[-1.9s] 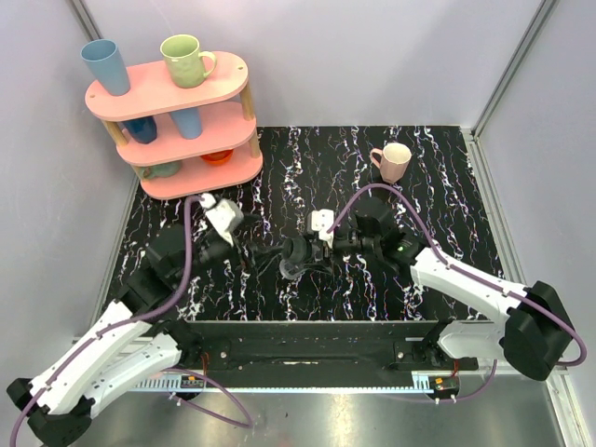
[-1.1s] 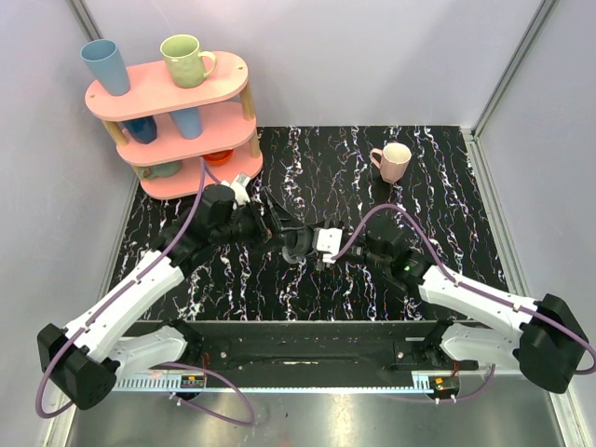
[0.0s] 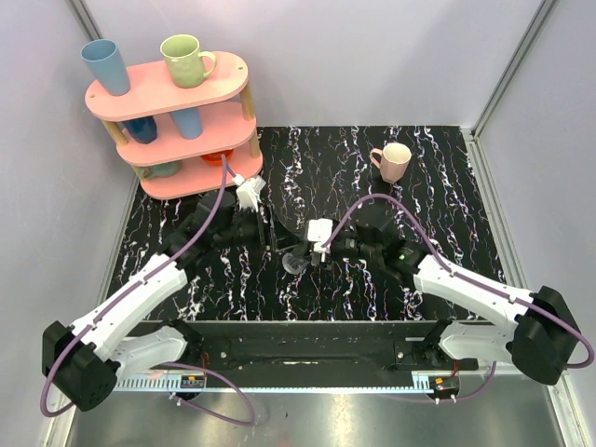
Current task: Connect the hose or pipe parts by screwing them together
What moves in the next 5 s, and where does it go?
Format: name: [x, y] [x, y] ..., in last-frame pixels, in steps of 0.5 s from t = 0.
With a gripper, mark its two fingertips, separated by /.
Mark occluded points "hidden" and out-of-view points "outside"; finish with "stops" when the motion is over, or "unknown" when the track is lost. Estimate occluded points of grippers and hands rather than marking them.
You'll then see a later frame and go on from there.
grey and clear elbow pipe fitting: [299, 255] [297, 268] [301, 256] [304, 243] [302, 245] [301, 247] [300, 256] [299, 266] [297, 265] [298, 246] [297, 245]
left gripper: [302, 240]/[299, 247] [294, 246]/[291, 270] [293, 236]/[288, 252] [292, 225]/[286, 234] [297, 224]/[284, 247] [302, 230]/[293, 248] [304, 239]/[299, 249] [298, 242]/[294, 265] [292, 229]/[293, 261] [300, 229]/[293, 242] [301, 231]/[293, 244]
right gripper: [305, 243]/[304, 259] [304, 247]/[303, 273] [308, 238]/[306, 264] [313, 229]/[310, 254] [312, 228]/[308, 254] [311, 229]/[307, 255] [307, 242]/[305, 260] [306, 246]/[304, 272] [305, 245]/[304, 272] [305, 234]/[304, 255] [305, 233]/[303, 254]

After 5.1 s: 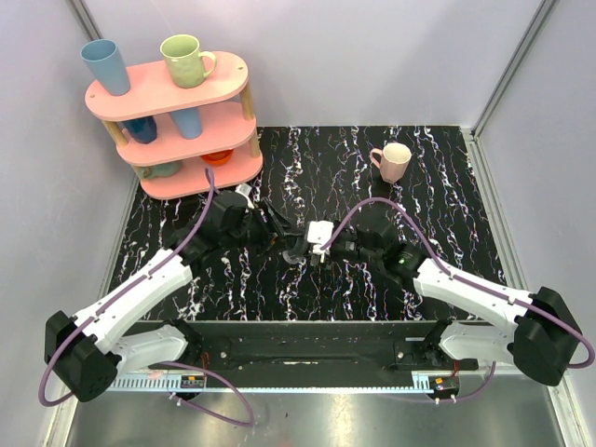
grey and clear elbow pipe fitting: [297, 245] [296, 253] [296, 260] [296, 264] [300, 243] [297, 244] [297, 255] [297, 266] [297, 258] [297, 249] [296, 249]
left gripper: [301, 231]/[292, 245] [302, 237]/[299, 245] [293, 227]/[296, 252] [283, 217]/[295, 250] [292, 227]/[287, 235] [297, 226]/[284, 244] [300, 236]/[292, 250] [301, 246]/[296, 261] [292, 234]/[290, 245] [284, 222]/[284, 229] [287, 226]/[285, 234]
right gripper: [305, 233]/[303, 254] [304, 241]/[302, 259] [304, 244]/[302, 266] [305, 245]/[303, 270] [307, 233]/[305, 254] [305, 231]/[303, 254] [305, 240]/[303, 262] [304, 249]/[303, 272] [304, 243]/[303, 265] [304, 238]/[303, 258] [303, 237]/[301, 258]

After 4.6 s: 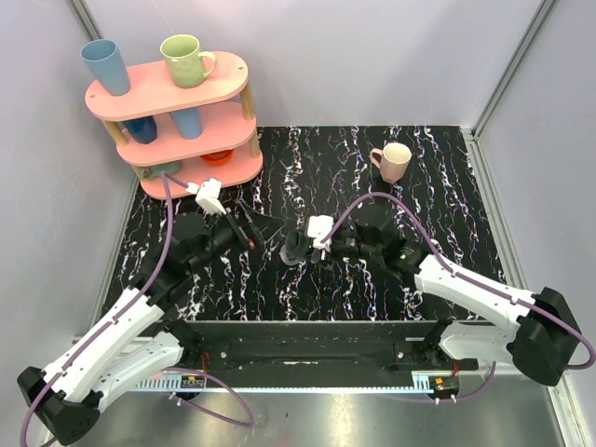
grey and clear elbow pipe fitting: [297, 248] [295, 250] [294, 252] [295, 263] [296, 264] [294, 252] [292, 245] [291, 250] [294, 264] [294, 271] [294, 259]
left gripper: [282, 220]/[283, 225] [288, 227]/[286, 236] [294, 234]/[288, 247] [299, 246]/[292, 265] [285, 240]/[291, 263] [269, 221]/[285, 244] [295, 224]/[279, 244] [293, 230]/[283, 251] [298, 245]/[292, 265] [285, 231]/[292, 267] [284, 223]/[286, 253]
right gripper: [304, 237]/[303, 257] [303, 237]/[301, 258] [301, 238]/[299, 259] [303, 248]/[302, 270] [303, 249]/[302, 273] [302, 238]/[300, 261] [301, 231]/[299, 254] [299, 236]/[297, 258] [302, 247]/[300, 271] [303, 253]/[301, 277] [304, 242]/[301, 267]

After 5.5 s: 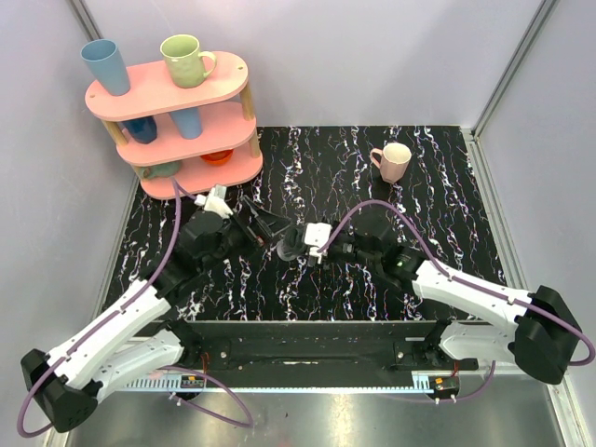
grey and clear elbow pipe fitting: [294, 242] [292, 245] [293, 260] [295, 266] [295, 254] [295, 251] [294, 254] [295, 260] [298, 270] [297, 264] [298, 253]
left gripper: [290, 221]/[279, 236] [297, 229]/[284, 246] [298, 243]/[290, 260] [294, 245]/[291, 261] [284, 231]/[282, 239] [288, 228]/[272, 248] [295, 233]/[277, 253] [298, 242]/[289, 255] [301, 252]/[298, 267] [292, 235]/[297, 264] [295, 228]/[289, 238]
right gripper: [305, 226]/[301, 251] [303, 226]/[298, 253] [303, 243]/[300, 267] [303, 252]/[302, 272] [303, 242]/[302, 262] [303, 239]/[301, 260] [302, 240]/[299, 261] [302, 245]/[301, 266] [305, 256]/[304, 276] [305, 246]/[304, 271] [305, 240]/[304, 263]

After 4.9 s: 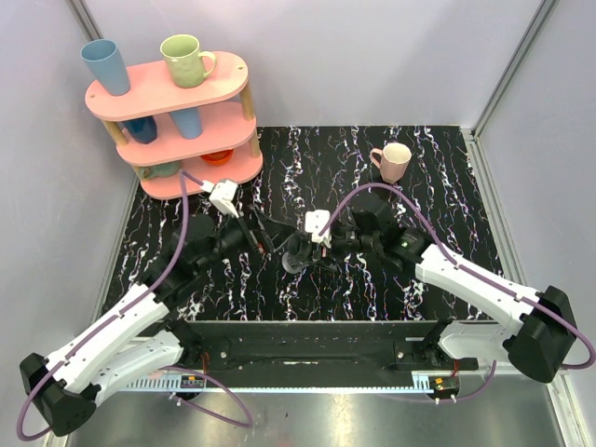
grey and clear elbow pipe fitting: [298, 253] [297, 252] [298, 259] [299, 273] [297, 281] [295, 271] [293, 261] [291, 252] [291, 253] [288, 263] [288, 267]
left gripper: [295, 227]/[290, 237] [296, 230]/[285, 250] [298, 238]/[287, 262] [297, 248]/[291, 274] [295, 257]/[292, 279] [292, 249]/[291, 264] [288, 241]/[290, 249] [293, 230]/[285, 241] [297, 236]/[290, 246] [294, 241]/[291, 248] [292, 242]/[289, 249]
right gripper: [305, 240]/[304, 264] [304, 239]/[303, 261] [305, 243]/[304, 266] [307, 254]/[306, 278] [308, 261]/[306, 285] [306, 254]/[305, 277] [304, 247]/[303, 270] [303, 242]/[301, 264] [301, 243]/[300, 264] [299, 251]/[298, 270] [300, 253]/[299, 274]

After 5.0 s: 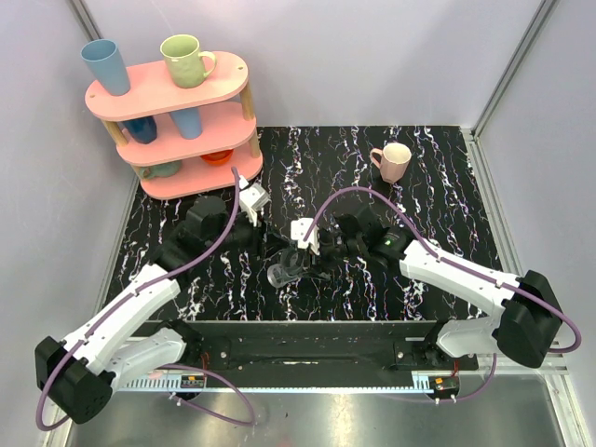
grey and clear elbow pipe fitting: [288, 267] [286, 274] [293, 287] [297, 286] [301, 275] [303, 258] [303, 238] [295, 231] [292, 233] [295, 239] [295, 239]
left gripper: [292, 242]/[289, 250] [293, 248]/[288, 262] [291, 265]/[287, 273] [295, 265]/[291, 273] [293, 255]/[290, 264] [293, 243]/[291, 251] [293, 230]/[291, 238] [284, 226]/[281, 234] [276, 222]/[274, 230] [275, 216]/[270, 224] [255, 215]/[270, 229]
right gripper: [300, 253]/[299, 274] [300, 258]/[298, 279] [304, 269]/[303, 291] [304, 266]/[305, 287] [306, 258]/[305, 277] [314, 243]/[309, 264] [324, 224]/[312, 251] [328, 218]/[314, 246] [328, 222]/[325, 246] [330, 228]/[344, 247] [353, 228]/[366, 252]

